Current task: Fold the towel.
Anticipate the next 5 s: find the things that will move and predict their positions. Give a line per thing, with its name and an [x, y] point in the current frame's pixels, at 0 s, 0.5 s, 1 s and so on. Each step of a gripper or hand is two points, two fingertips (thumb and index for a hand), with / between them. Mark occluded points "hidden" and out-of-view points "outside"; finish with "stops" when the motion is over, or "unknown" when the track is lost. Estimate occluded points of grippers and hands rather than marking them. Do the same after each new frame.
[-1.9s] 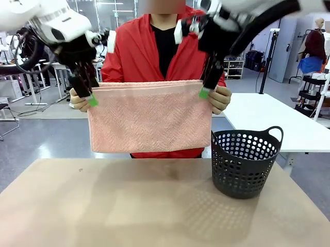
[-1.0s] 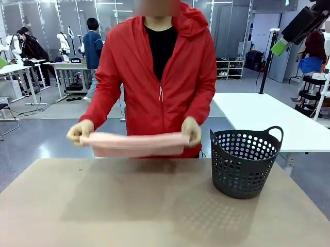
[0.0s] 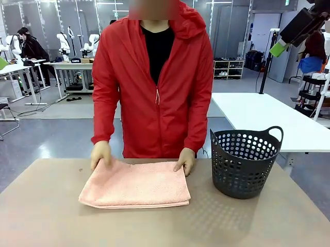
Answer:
pink towel: [136, 185] [161, 181] [163, 183] [160, 187] [149, 205] [148, 209] [147, 211] stops
black perforated basket: [244, 163] [244, 163] [244, 163] [244, 163] [244, 163] [244, 163] [243, 161] [235, 152] [238, 135] [254, 107] [253, 99]
hand on the left: [109, 167]/[94, 170] [170, 155]/[166, 163] [176, 163]/[174, 173] [147, 145]/[149, 151] [120, 142]/[118, 145] [116, 152]/[112, 156] [118, 160]/[112, 165] [140, 160]/[136, 165] [167, 160]/[163, 165] [199, 159]/[196, 164] [213, 150]/[207, 155]
hand on the right: [175, 170]/[185, 174] [178, 168]/[185, 175] [180, 165]/[186, 172] [172, 166]/[184, 175] [169, 182]/[180, 187] [185, 166]/[188, 167] [202, 150]/[198, 149] [217, 136]/[218, 138] [229, 119]/[231, 124] [236, 100]/[236, 108] [236, 93]/[236, 99]
robot's left gripper: [1, 67]/outside [1, 67]/outside [1, 67]/outside [1, 67]/outside [1, 67]/outside [1, 67]/outside [1, 67]/outside [1, 67]/outside [3, 67]/outside [20, 90]/[11, 86] [69, 141]/[58, 141]

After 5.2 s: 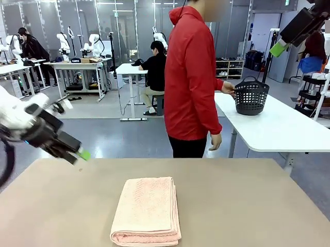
pink towel: [147, 211] [147, 211] [147, 211] [147, 211] [147, 211] [145, 211] [107, 207] [68, 203] [38, 200] [27, 200] [27, 201]
black perforated basket: [251, 97] [255, 98] [258, 98] stops
hand on the left: [216, 146]/[209, 150] [216, 142]/[209, 145] [216, 138]/[209, 140] [217, 139]/[210, 141] [217, 142]/[211, 144] [220, 150]/[212, 153] [219, 146]/[213, 149] [219, 141]/[213, 144] stops
robot's left gripper: [87, 157]/[75, 160] [120, 186]/[105, 192] [129, 198]/[113, 205] [137, 204]/[125, 210] [135, 209]/[132, 211] [131, 210]/[128, 212] [111, 207]/[109, 208] [63, 200]/[61, 201] [18, 193]/[16, 194] [8, 193]/[2, 197] [5, 190]/outside

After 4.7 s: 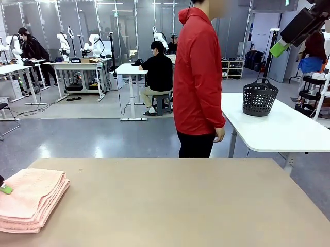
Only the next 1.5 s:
robot's left gripper: [8, 191]/outside [2, 186]/outside stops

